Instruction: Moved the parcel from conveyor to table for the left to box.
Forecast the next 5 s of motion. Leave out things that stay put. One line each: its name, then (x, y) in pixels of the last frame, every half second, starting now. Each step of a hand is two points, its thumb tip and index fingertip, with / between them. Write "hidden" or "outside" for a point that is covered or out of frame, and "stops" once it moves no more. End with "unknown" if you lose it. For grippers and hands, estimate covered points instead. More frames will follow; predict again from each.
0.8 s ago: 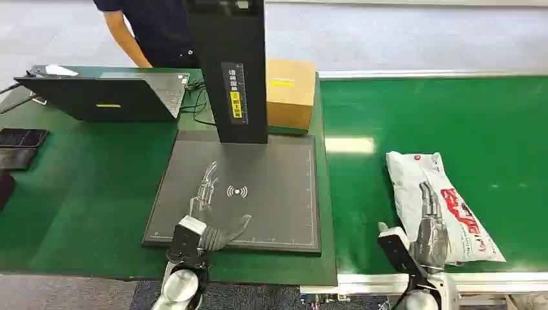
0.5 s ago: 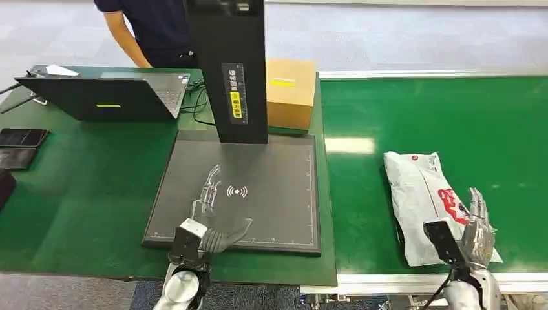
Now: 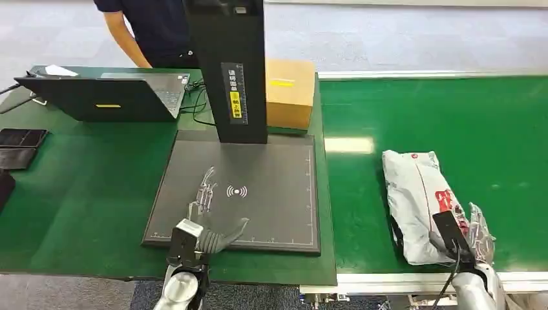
white plastic parcel with red print: (427, 211) (435, 214) (440, 214) (400, 189) (315, 186) (261, 210) (257, 210) (259, 213) (263, 213) (259, 209) (220, 199)
left robot hand: (247, 219)/(213, 168) (254, 219)/(222, 168) (257, 218)/(226, 167) (250, 214)/(215, 166) (247, 213)/(211, 166) (246, 213)/(211, 166) (247, 212)/(213, 165) (256, 217)/(224, 168) (275, 224)/(253, 175) (276, 218)/(269, 182) (234, 204)/(221, 182)
right robot hand: (431, 235)/(471, 204) (446, 243)/(474, 227) (457, 241)/(472, 235) (424, 202)/(430, 191) (345, 193)/(347, 181) (287, 212)/(283, 194) (280, 214)/(272, 182) (285, 228)/(299, 184) (301, 244)/(349, 196) (316, 239)/(373, 193) (315, 239)/(371, 193)

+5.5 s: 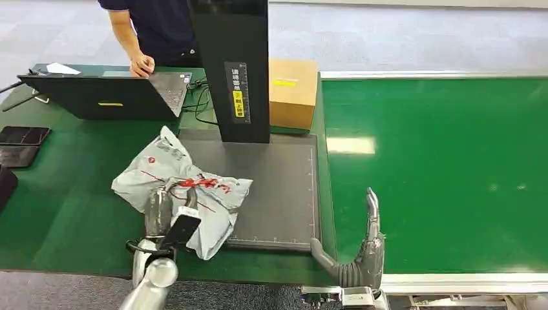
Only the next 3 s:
white plastic parcel with red print: (181, 190) (118, 190) (79, 197) (40, 197) (30, 173) (42, 186) (53, 200)
left robot hand: (193, 189)/(174, 182) (125, 184)/(109, 178) (85, 188)/(65, 190) (36, 187)/(9, 193) (17, 170)/(2, 171) (101, 179)/(68, 164) (184, 189)/(134, 157)
right robot hand: (313, 240)/(369, 192) (305, 234)/(359, 185) (301, 233)/(353, 183) (296, 236)/(346, 183) (297, 236)/(348, 184) (295, 238)/(344, 187) (294, 241)/(340, 189)

